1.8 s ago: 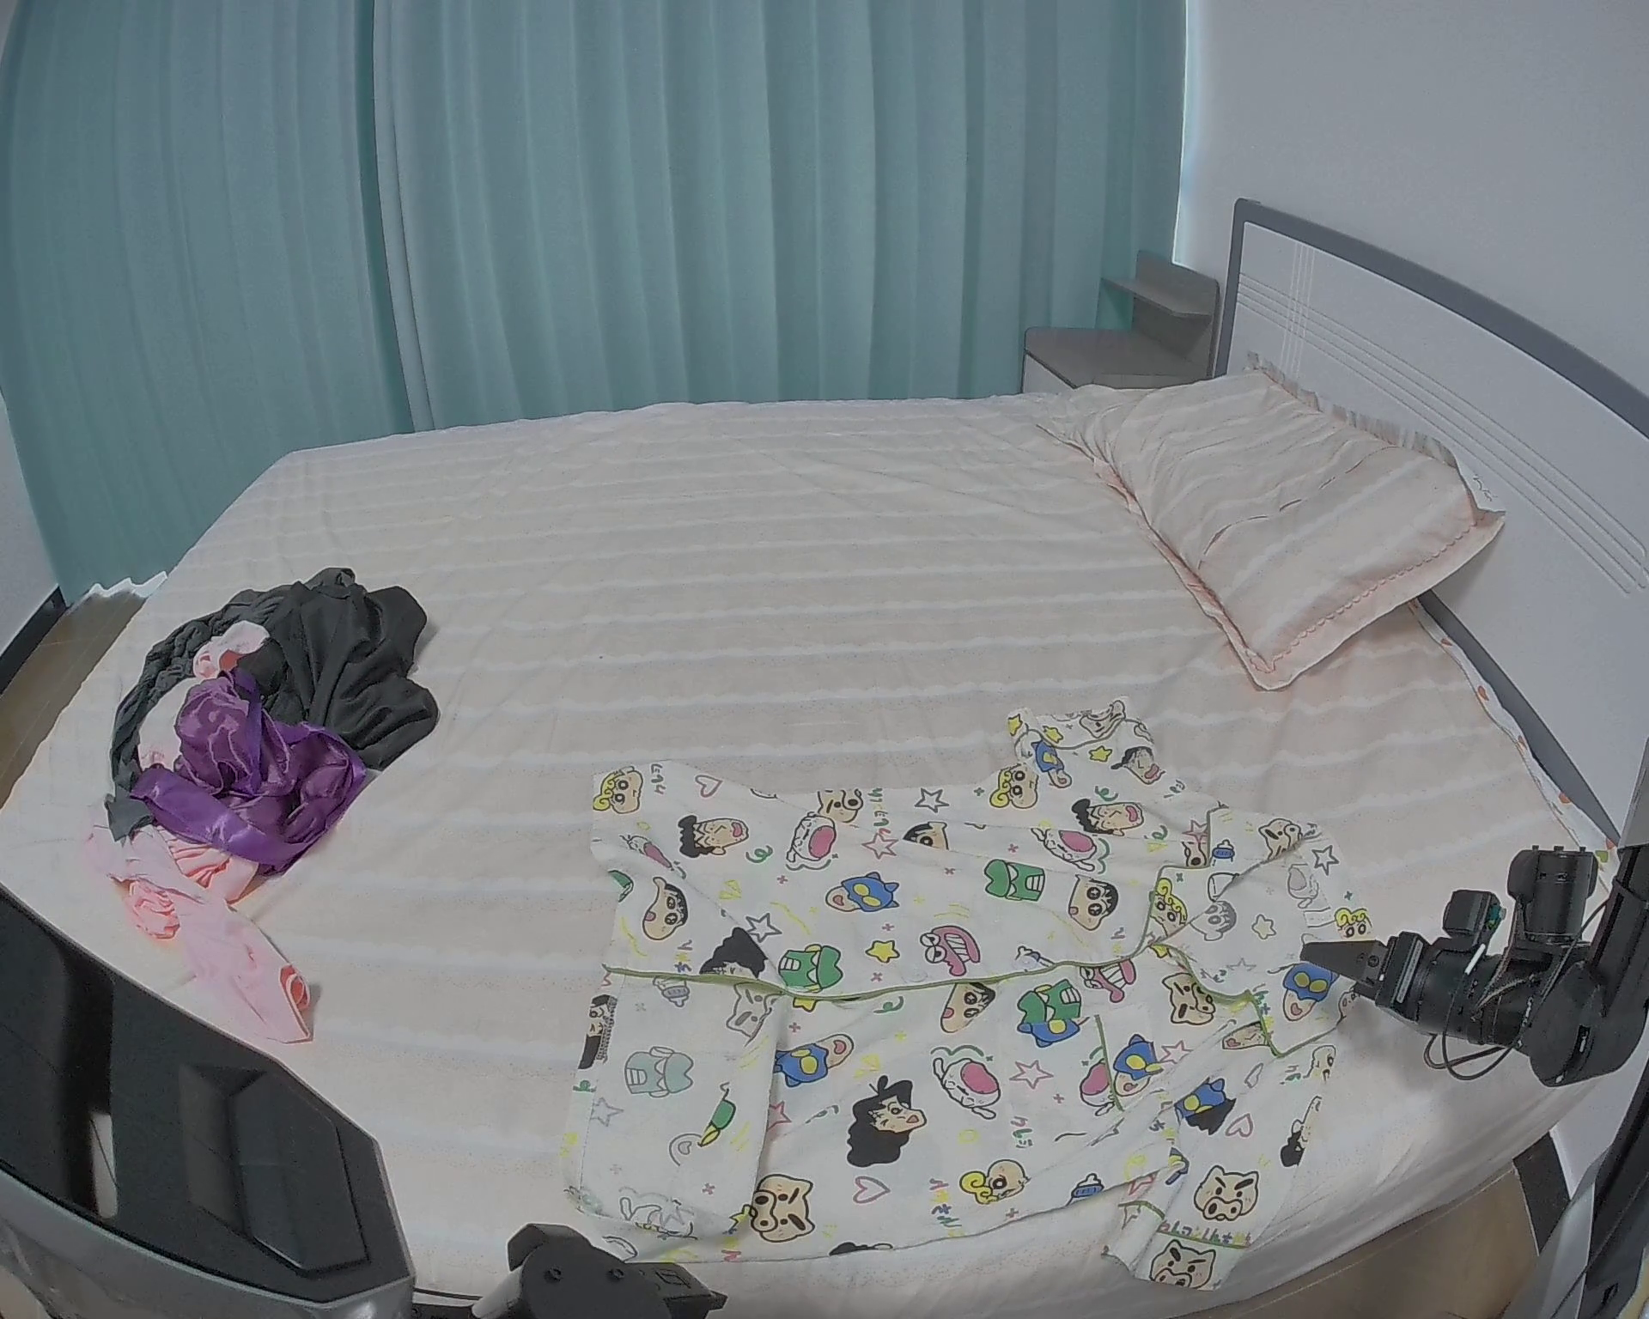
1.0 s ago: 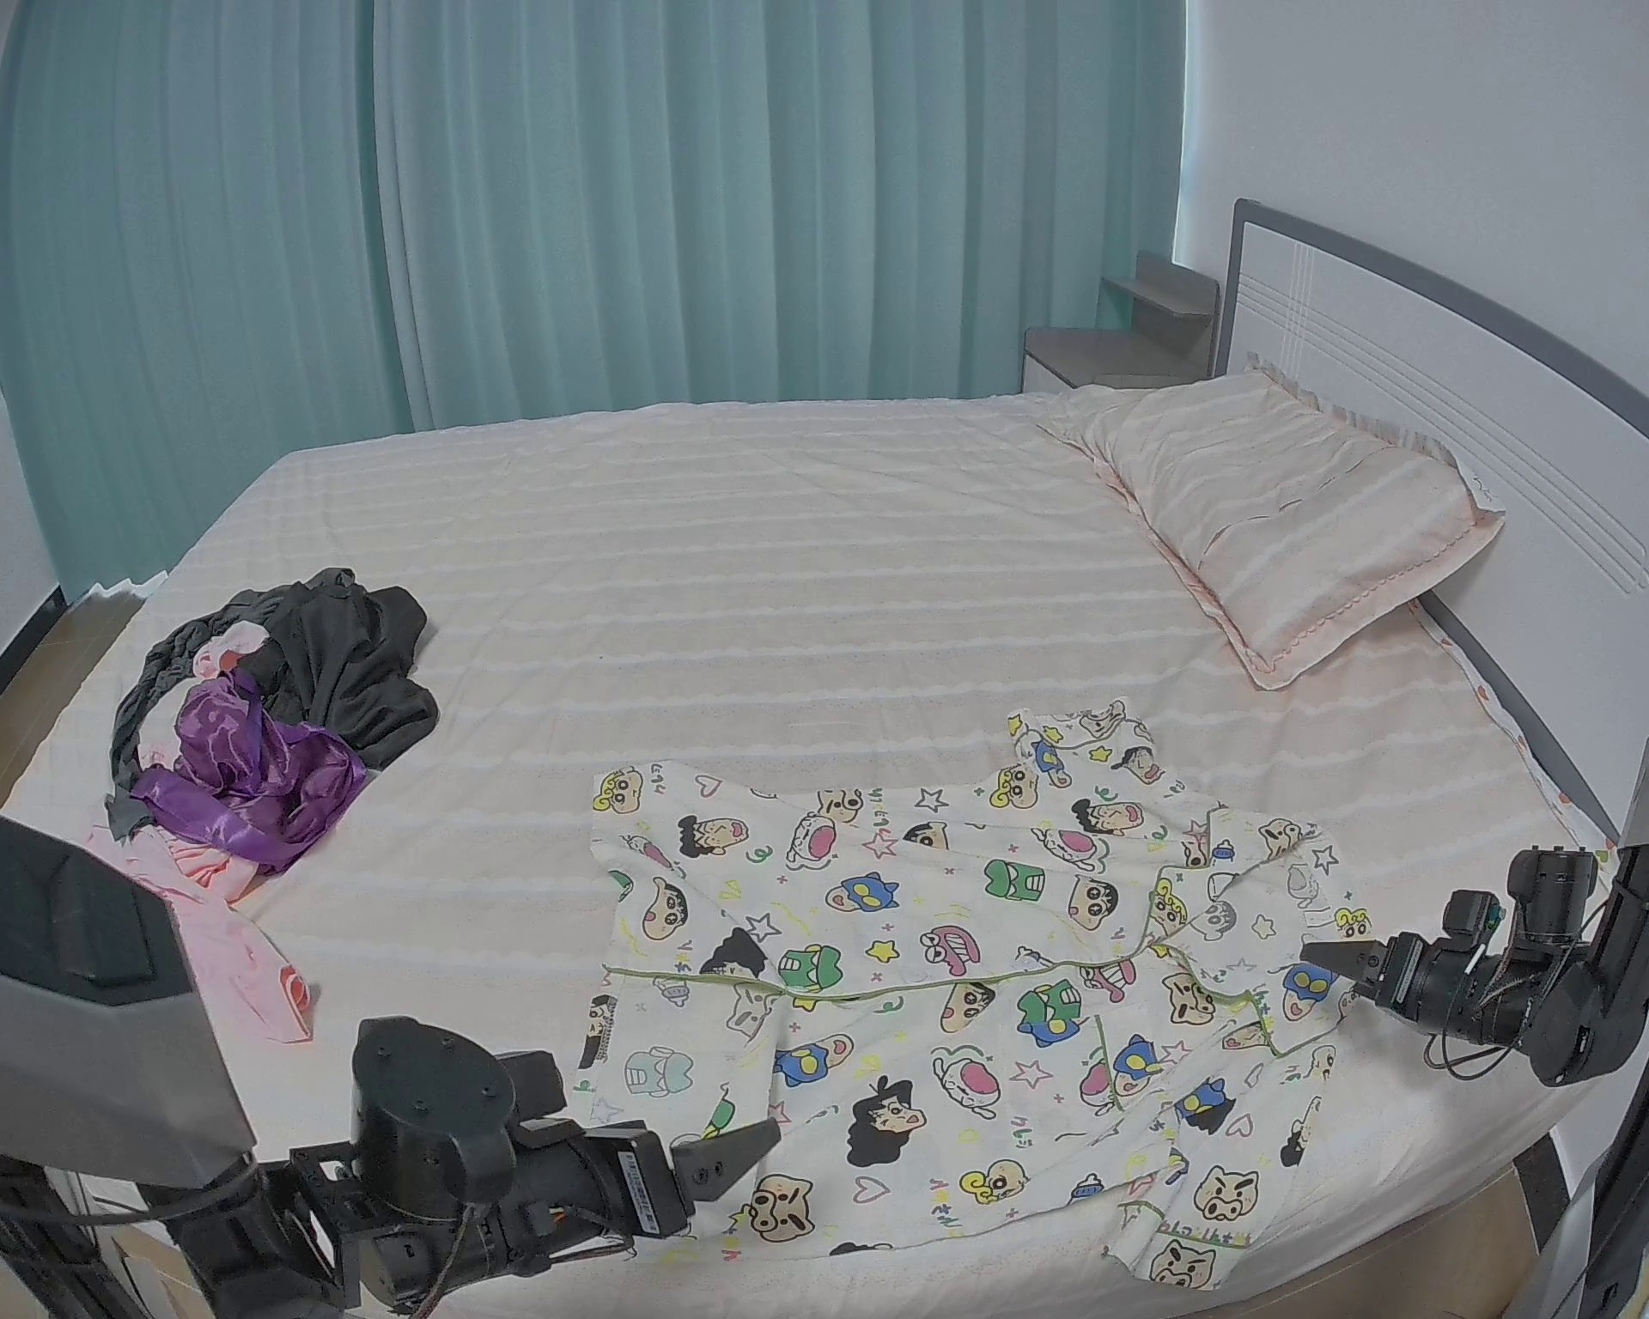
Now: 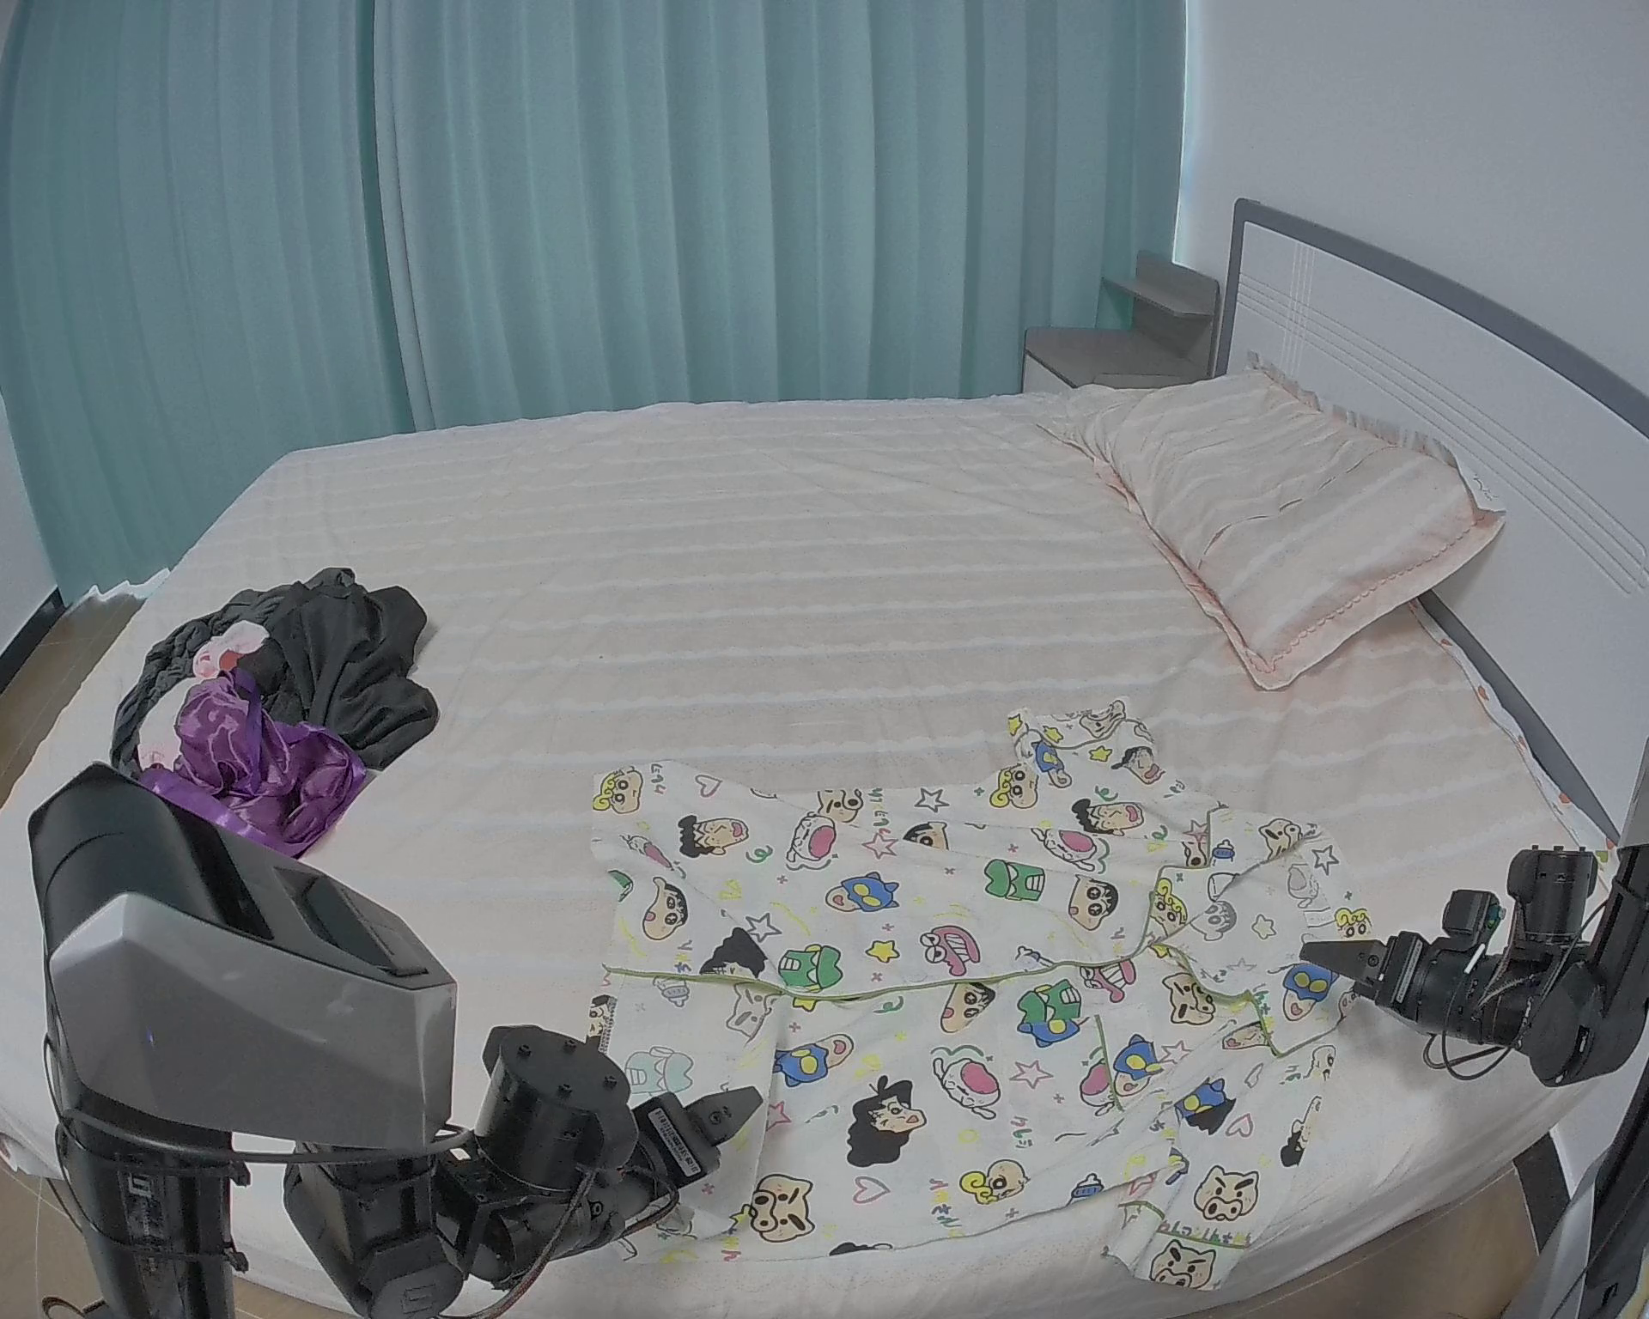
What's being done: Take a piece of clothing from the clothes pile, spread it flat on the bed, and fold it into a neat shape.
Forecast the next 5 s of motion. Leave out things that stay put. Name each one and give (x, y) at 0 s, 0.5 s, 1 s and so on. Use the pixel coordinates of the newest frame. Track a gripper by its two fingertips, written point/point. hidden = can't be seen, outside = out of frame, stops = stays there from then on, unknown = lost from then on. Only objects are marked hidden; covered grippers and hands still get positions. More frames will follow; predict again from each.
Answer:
robot's left gripper: (649, 1149)/(751, 1095) (686, 1112)/(691, 1109) (666, 1137)/(720, 1112) (651, 1142)/(758, 1092) (696, 1124)/(701, 1122) (693, 1079)/(698, 1078) (647, 1029)/(652, 1029) (625, 1111)/(730, 1094) (625, 1143)/(737, 1111) (632, 1159)/(721, 1086) (643, 1138)/(669, 1117)

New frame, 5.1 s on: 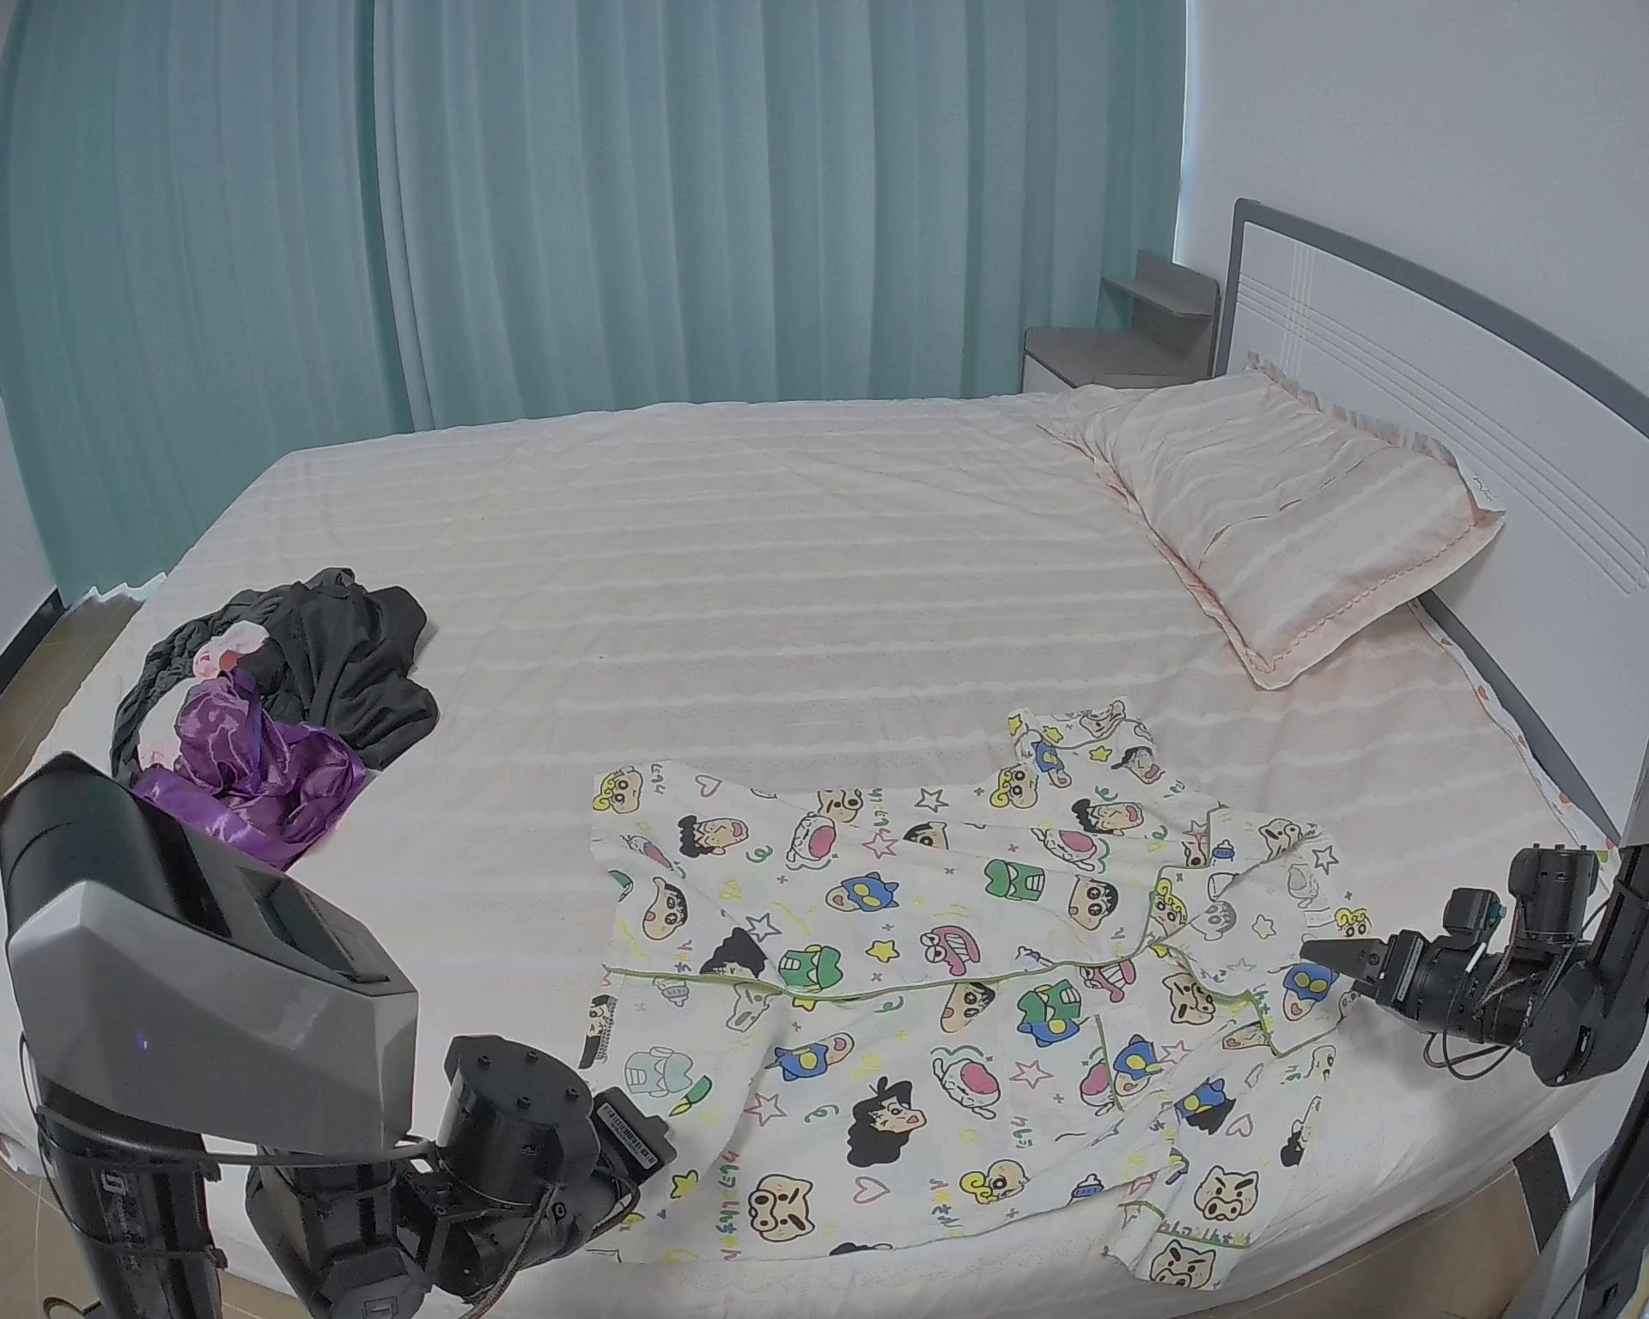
robot's left gripper: (652, 1127)/(659, 1121) (639, 1088)/(643, 1086) (594, 1039)/(600, 1039) (518, 1026)/(635, 1012) (561, 1069)/(660, 1050) (550, 1079)/(648, 1074) (590, 1069)/(618, 1066) (622, 1081)/(626, 1081) (690, 1143)/(776, 1169) (696, 1180)/(815, 1213) (718, 1206)/(838, 1249)

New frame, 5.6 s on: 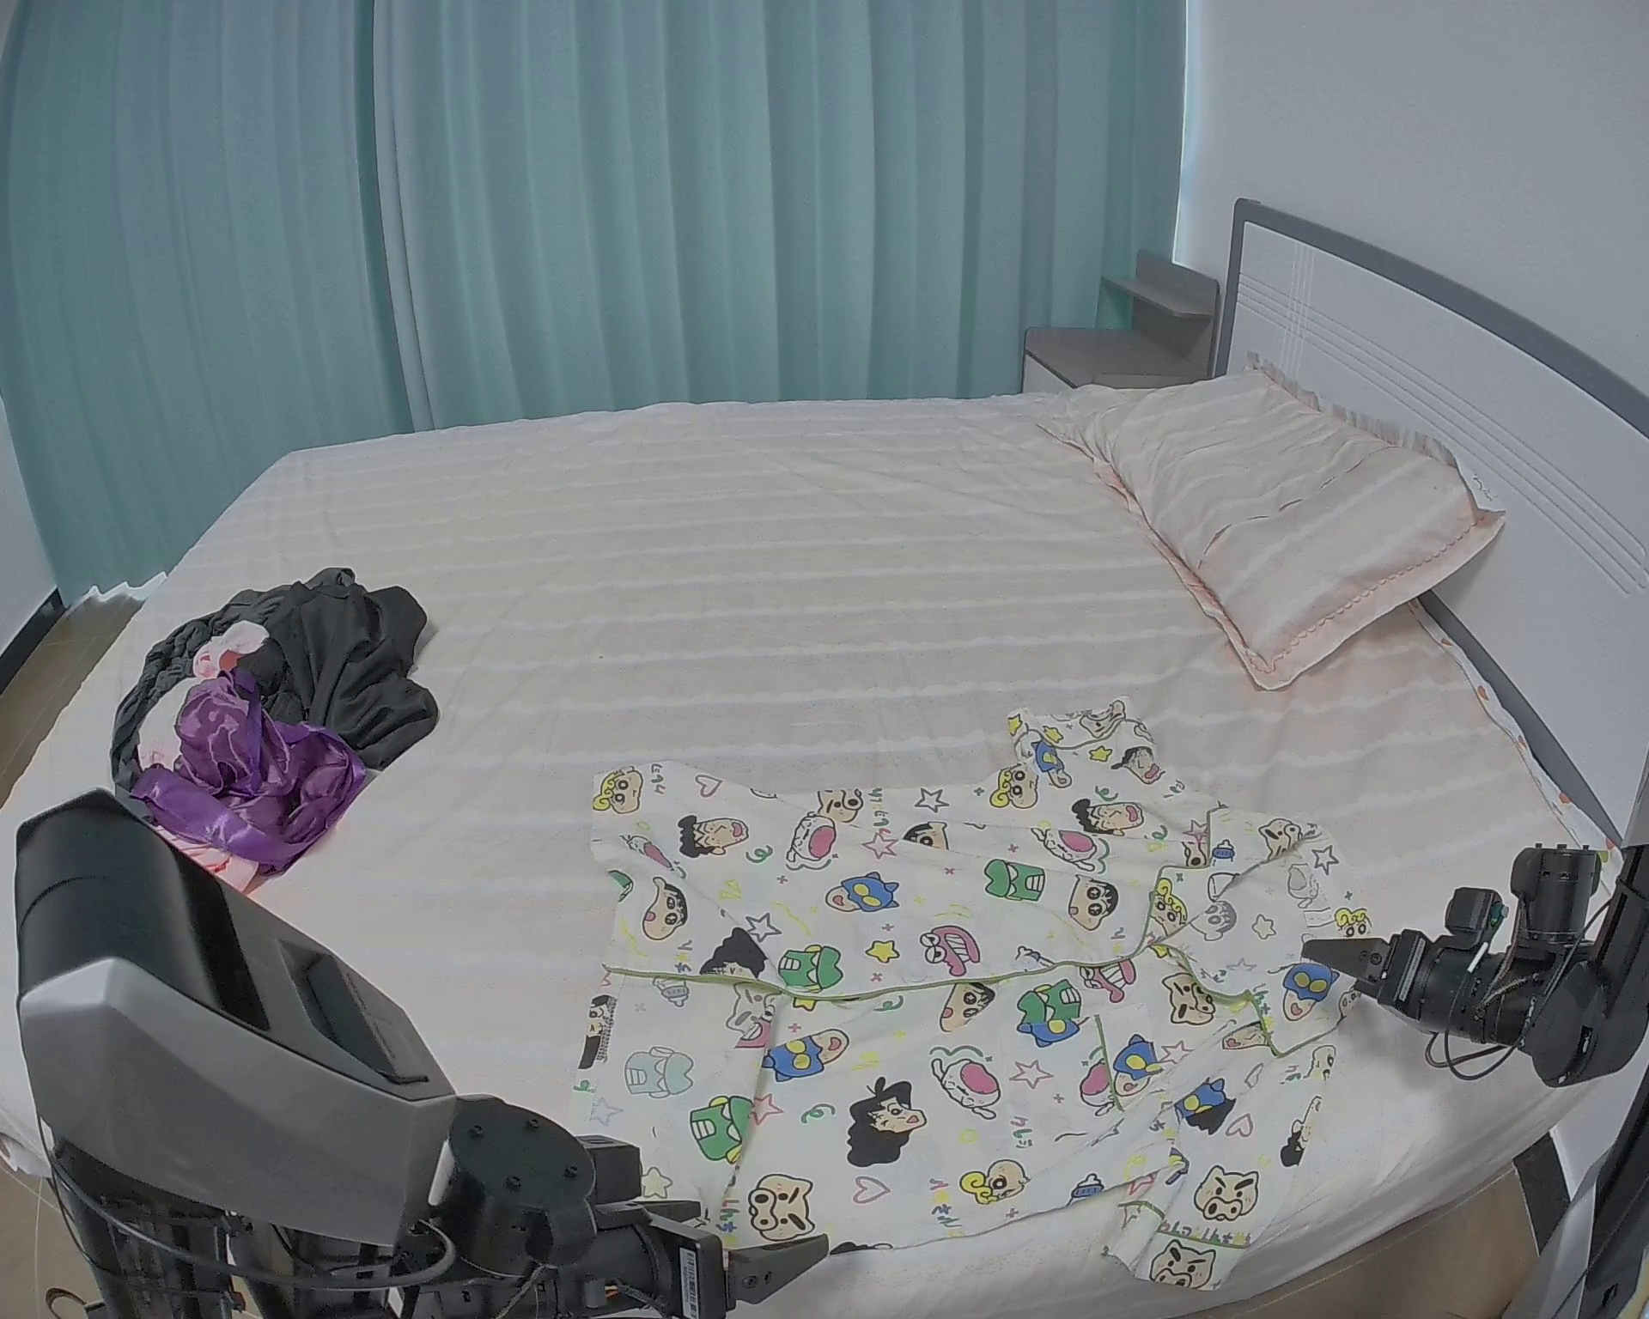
white cartoon-print pajama shirt: (956, 1002) (956, 1002) (956, 1002) (956, 1002) (956, 1002) (954, 1002) (950, 1002) (948, 1002) (948, 1002) (948, 1002) (950, 954)
robot's left gripper: (697, 1207)/(820, 1239) (686, 1181)/(807, 1192) (639, 1169)/(731, 1110) (655, 1157)/(747, 1097) (668, 1120)/(703, 1095) (644, 1070)/(649, 1068) (566, 1006)/(571, 1005) (578, 981)/(583, 980) (521, 1000)/(613, 971) (510, 1060)/(608, 1011) (546, 1154)/(646, 1098)
robot's right gripper: (1308, 949)/(1359, 983) (1308, 949)/(1359, 983) (1308, 949)/(1359, 983) (1308, 949)/(1359, 983) (1308, 949)/(1359, 983) (1308, 950)/(1358, 983) (1308, 950)/(1358, 984) (1308, 949)/(1359, 983) (1313, 947)/(1364, 980) (1314, 935)/(1367, 965) (1300, 1033)/(1355, 1057)

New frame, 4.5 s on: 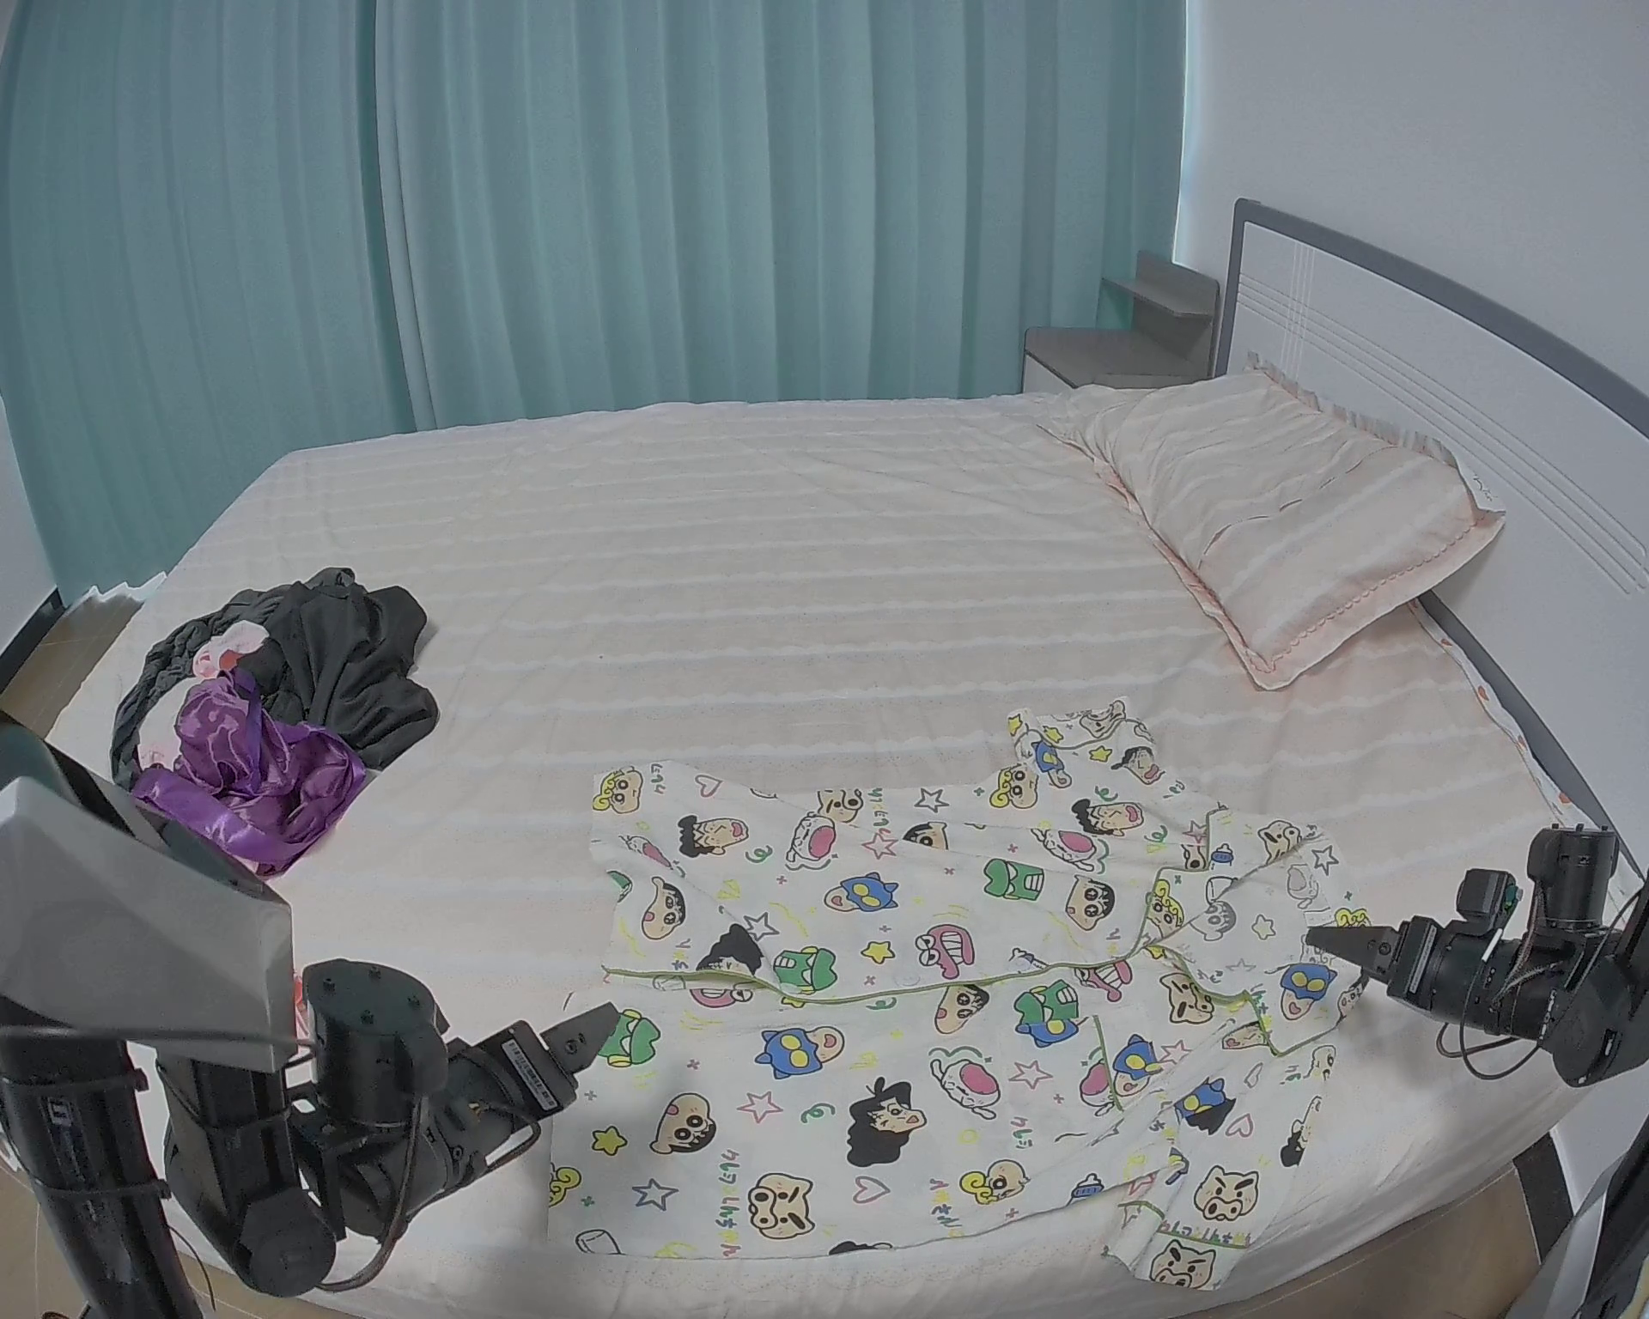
white cartoon-print pajama shirt: (948, 1002) (950, 954) (951, 932) (951, 928) (951, 923) (953, 914) stops
robot's left gripper: (510, 1060)/(608, 1011) (546, 1154)/(646, 1098) (569, 1211)/(670, 1154) (575, 1172)/(678, 1114) (615, 1127)/(620, 1124) (577, 1079)/(582, 1076) (566, 1059)/(570, 1056) (568, 1061)/(572, 1058) (570, 1066)/(574, 1063) stops
robot's right gripper: (1314, 935)/(1367, 965) (1300, 1033)/(1355, 1057) (1289, 1063)/(1346, 1082) (1277, 1083)/(1336, 1099) (1249, 1107)/(1315, 1117) (1235, 1071)/(1302, 1084) (1192, 1100)/(1266, 1107) (1260, 1077)/(1263, 1077) (1298, 1008)/(1300, 1008) (1280, 985)/(1345, 997) (1284, 1050)/(1343, 1040)

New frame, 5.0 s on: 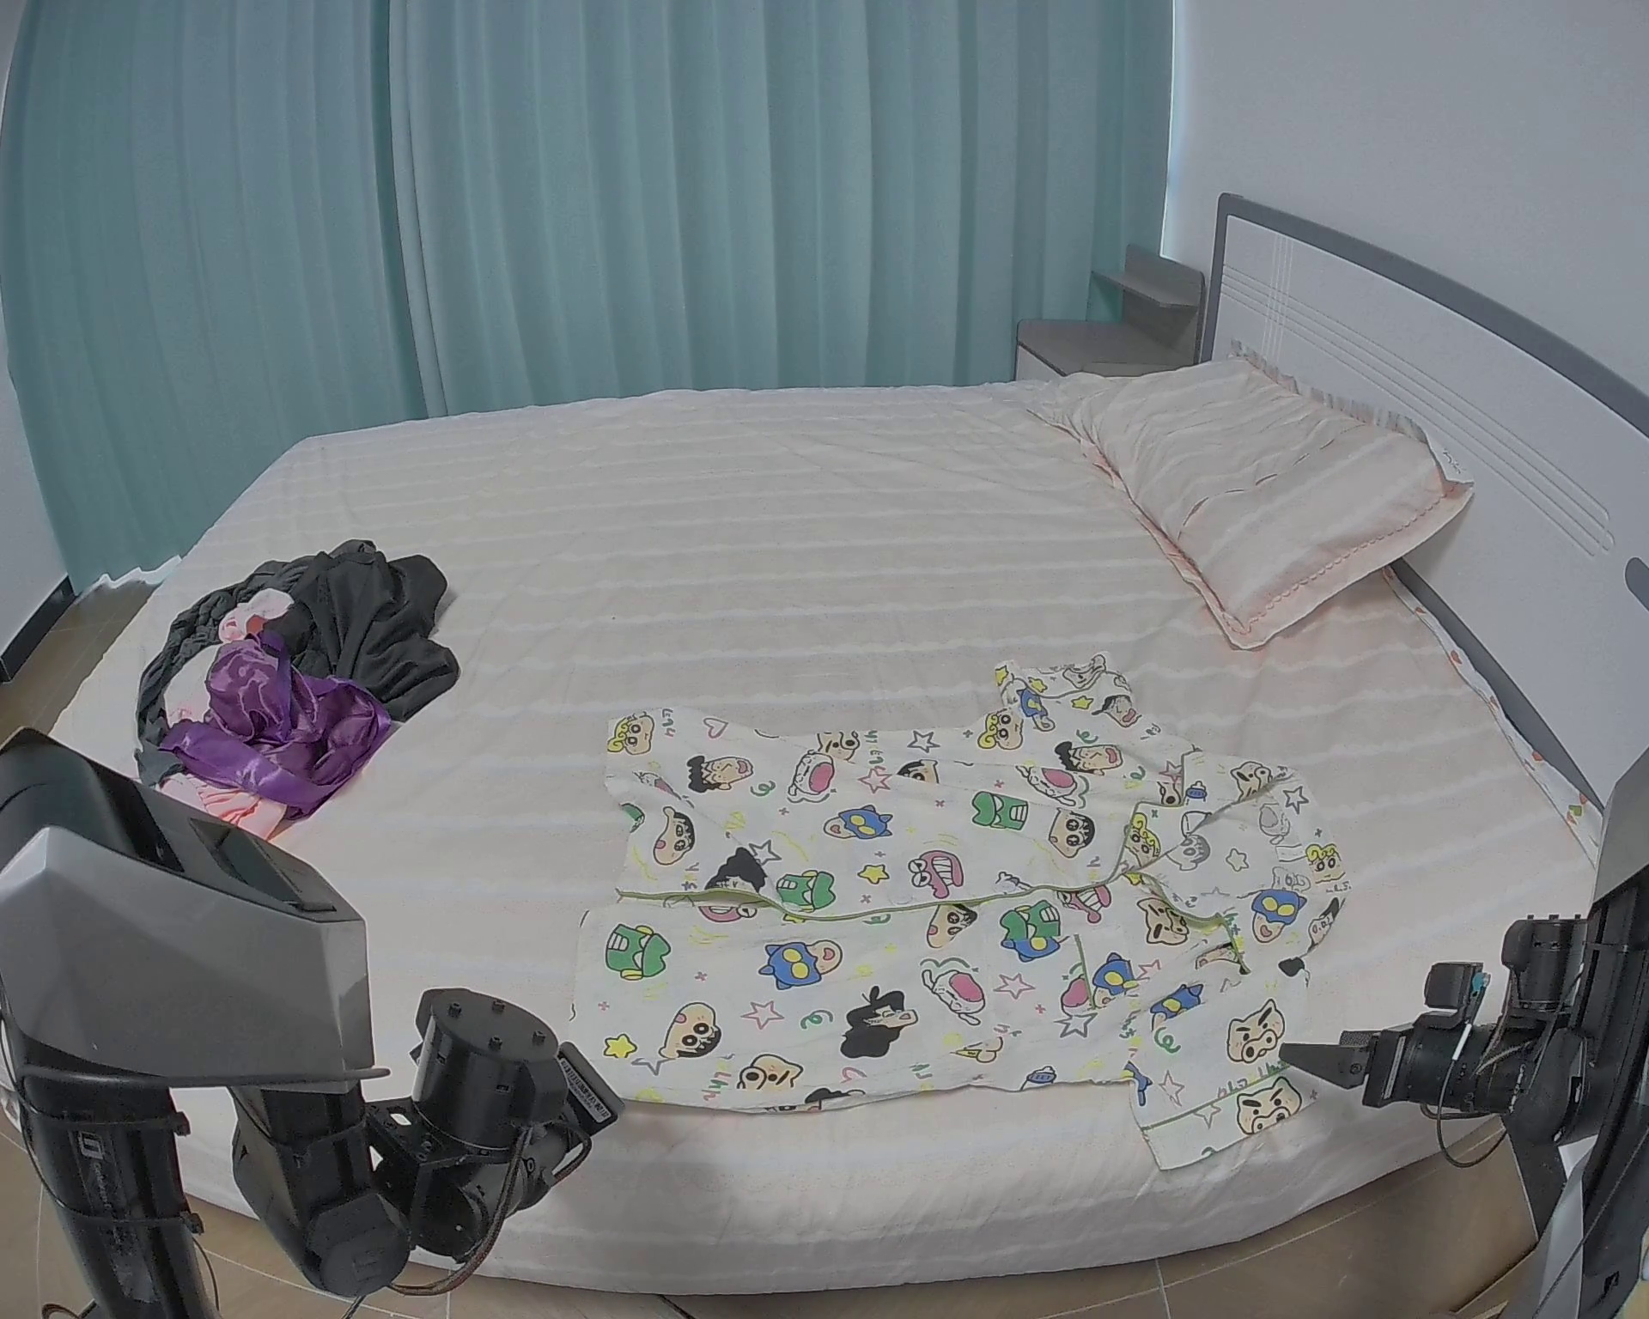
white cartoon-print pajama shirt: (956, 907) (956, 907) (956, 909) (956, 910) (956, 914) (958, 925) (963, 938) stops
robot's left gripper: (578, 1076)/(582, 1073) (579, 1076)/(584, 1073) (583, 1080)/(587, 1077) (582, 1080)/(586, 1077) (582, 1086)/(587, 1083) (572, 1109)/(577, 1107) (569, 1156)/(575, 1155) (572, 1182)/(577, 1181) (532, 1197)/(649, 1186) (565, 1165)/(688, 1149) (564, 1163)/(681, 1145)
robot's right gripper: (1284, 1050)/(1343, 1040) (1242, 1095)/(1303, 1073) (1256, 1082)/(1316, 1064) (1238, 1101)/(1287, 1084) (1287, 1097)/(1290, 1096) (1310, 1151)/(1312, 1150) (1331, 1194)/(1333, 1192) (1344, 1206)/(1346, 1204) stops

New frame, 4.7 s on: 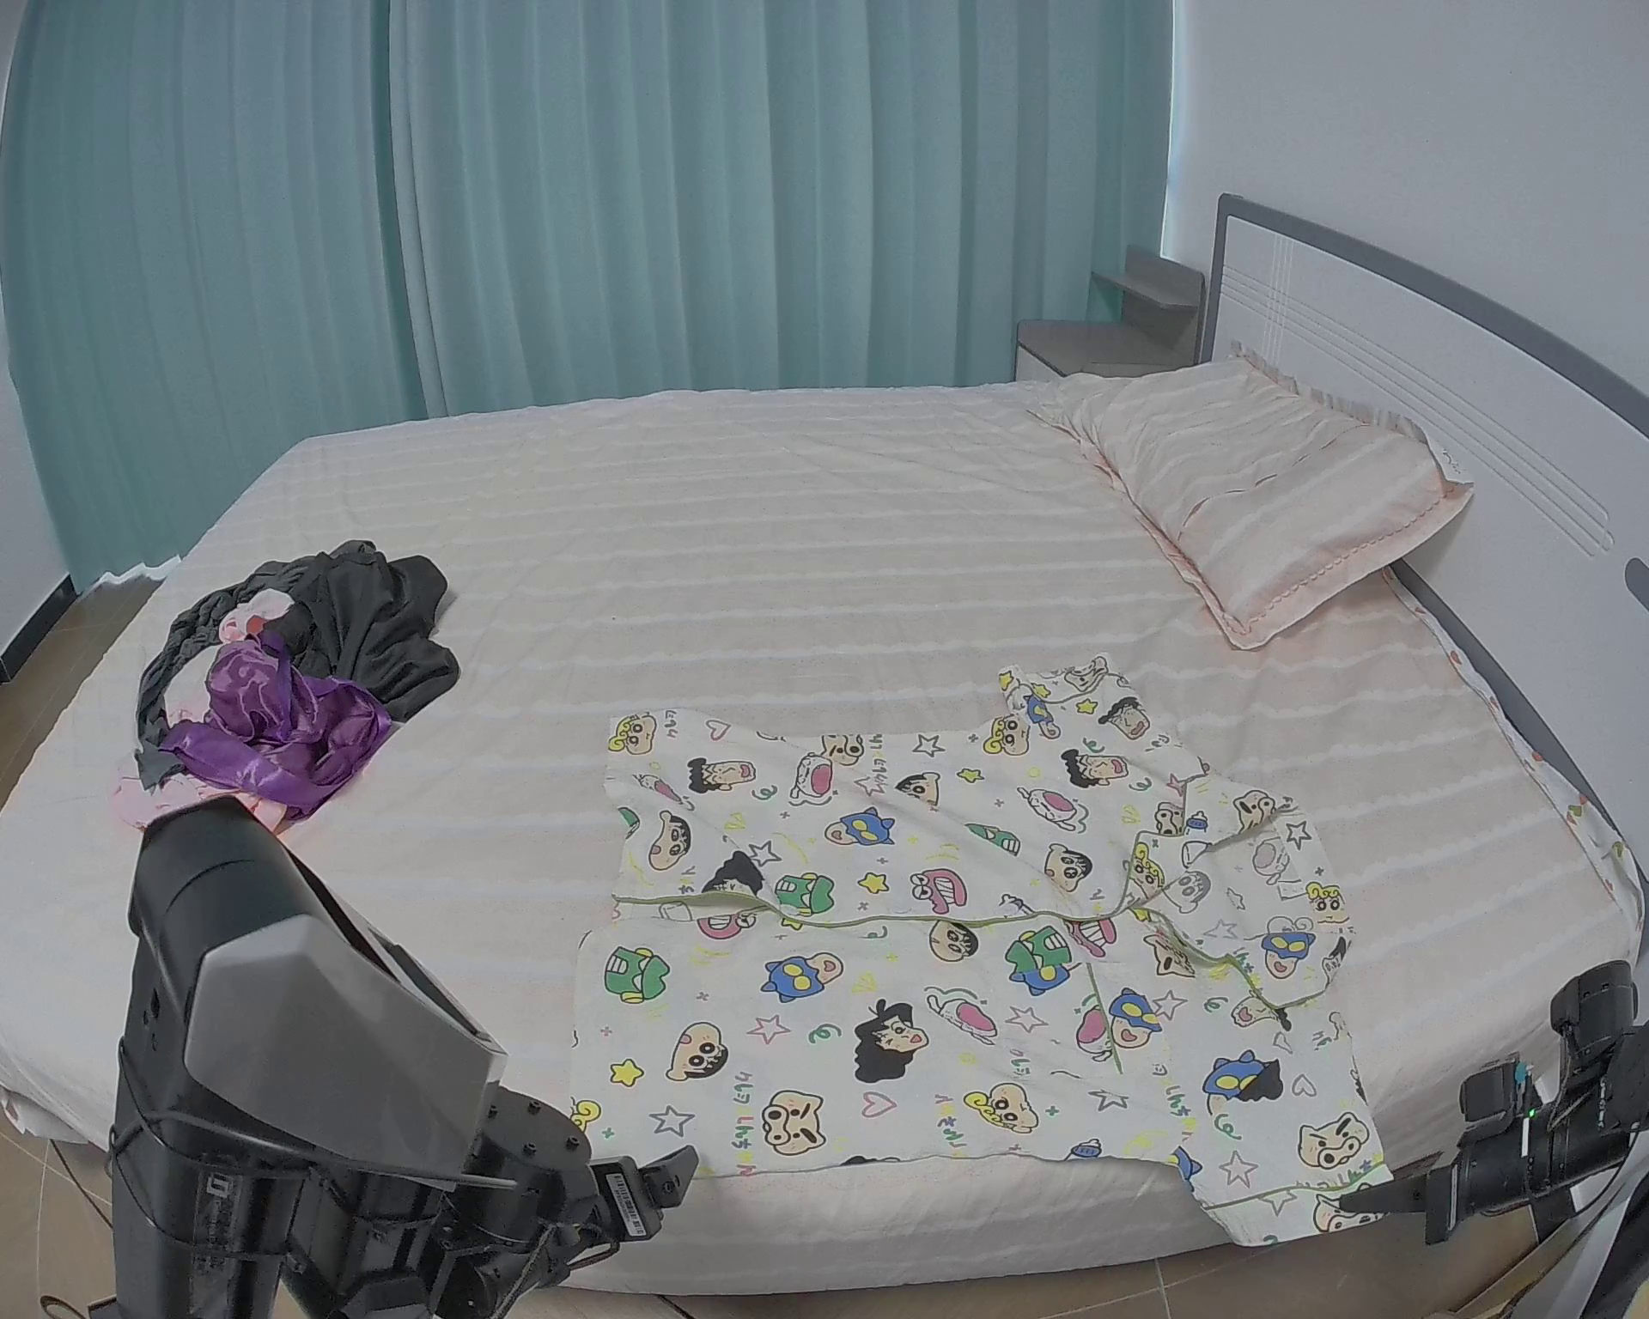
white cartoon-print pajama shirt: (969, 948) (967, 949) (966, 954) (964, 969) (962, 985) (964, 984) (970, 958) (971, 948) (967, 948) (968, 928) (968, 911)
robot's left gripper: (562, 1169)/(683, 1154) (602, 1151)/(651, 1142) (592, 1155)/(598, 1154) (599, 1168)/(604, 1167) (573, 1209)/(579, 1209) (574, 1226)/(580, 1226) (588, 1102)/(594, 1100) (561, 1124)/(567, 1122) (561, 1154)/(567, 1152) (550, 1083)/(556, 1080) (576, 1018)/(582, 1015)
robot's right gripper: (1344, 1204)/(1346, 1201) (1343, 1204)/(1346, 1202) (1344, 1206)/(1347, 1204) (1345, 1244)/(1348, 1241) (1346, 1261)/(1348, 1258) (1349, 1257)/(1352, 1254) (1380, 1129)/(1382, 1128) (1379, 1055)/(1381, 1055) (1375, 1067)/(1377, 1067) (1373, 1016)/(1375, 1016) (1359, 954)/(1361, 954)

